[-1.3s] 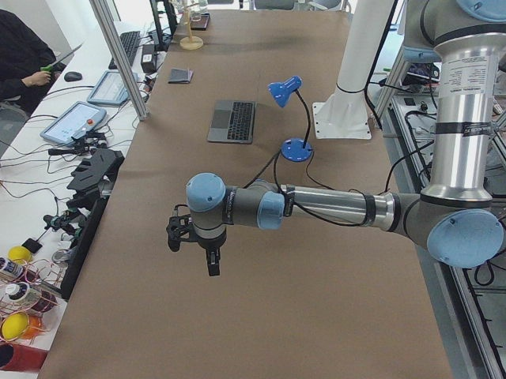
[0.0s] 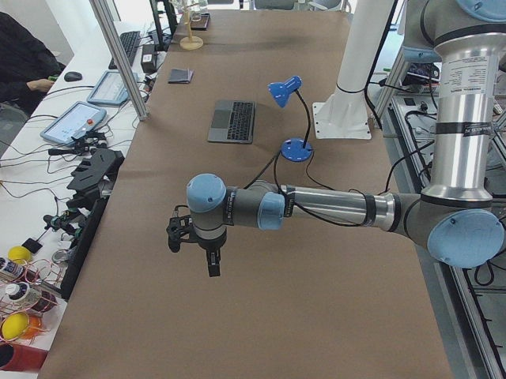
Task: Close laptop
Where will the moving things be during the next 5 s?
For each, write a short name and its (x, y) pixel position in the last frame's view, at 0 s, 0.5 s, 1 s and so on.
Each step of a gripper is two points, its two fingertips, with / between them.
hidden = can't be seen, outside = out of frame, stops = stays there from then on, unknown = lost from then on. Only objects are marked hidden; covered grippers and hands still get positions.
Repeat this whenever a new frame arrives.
robot's left gripper: (215, 271)/(214, 243) (215, 271)/(214, 243) (215, 271)/(214, 243) (215, 271)/(214, 243) (215, 270)/(214, 242) (207, 262)/(208, 235) (188, 244)/(194, 218) (196, 200)/(198, 184) (218, 159)/(218, 159) (245, 137)/(245, 137) (257, 132)/(257, 132)
robot's right gripper: (244, 13)/(244, 8) (244, 13)/(244, 8) (244, 12)/(244, 8) (244, 12)/(244, 8) (244, 12)/(244, 8) (243, 14)/(243, 10) (235, 23)/(234, 19) (229, 36)/(229, 33) (236, 44)/(236, 44) (255, 60)/(255, 60) (270, 74)/(270, 74)

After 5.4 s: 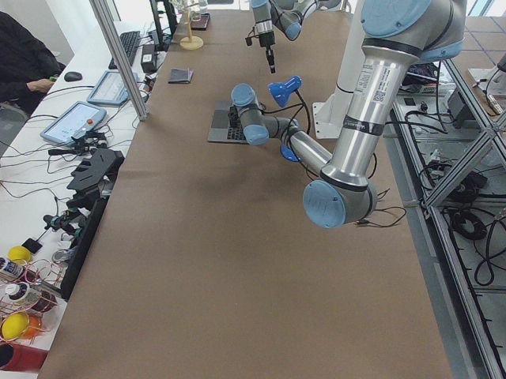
robot's left gripper: (264, 130)/(264, 130) (269, 121)/(269, 121) (270, 116)/(270, 116) (269, 116)/(269, 116) (263, 114)/(263, 114) (239, 111)/(239, 111) (225, 119)/(225, 119) (223, 123)/(223, 123) (218, 124)/(218, 124) (216, 131)/(216, 131) (215, 128)/(215, 128)
robot's right gripper: (274, 75)/(274, 75) (276, 76)/(276, 76) (273, 78)/(273, 78) (260, 78)/(260, 78) (254, 79)/(254, 79) (250, 78)/(250, 78) (239, 83)/(239, 83) (227, 92)/(227, 92) (222, 96)/(222, 96) (221, 98)/(221, 98) (218, 99)/(218, 99)

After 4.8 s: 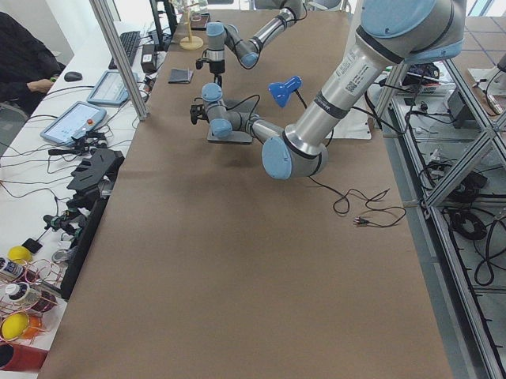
robot's left gripper: (216, 131)/(216, 131) (212, 119)/(212, 119) (204, 122)/(204, 118) (188, 150)/(188, 130) (192, 209)/(197, 185) (206, 269)/(209, 241) (210, 280)/(212, 251) (214, 283)/(216, 253) (217, 285)/(218, 255) (212, 275)/(213, 246) (212, 273)/(214, 244)
robot's right gripper: (219, 99)/(219, 99) (216, 95)/(216, 95) (214, 82)/(214, 82) (208, 53)/(208, 50) (221, 37)/(219, 31) (238, 17)/(235, 9) (250, 7)/(249, 1) (255, 5)/outside stops

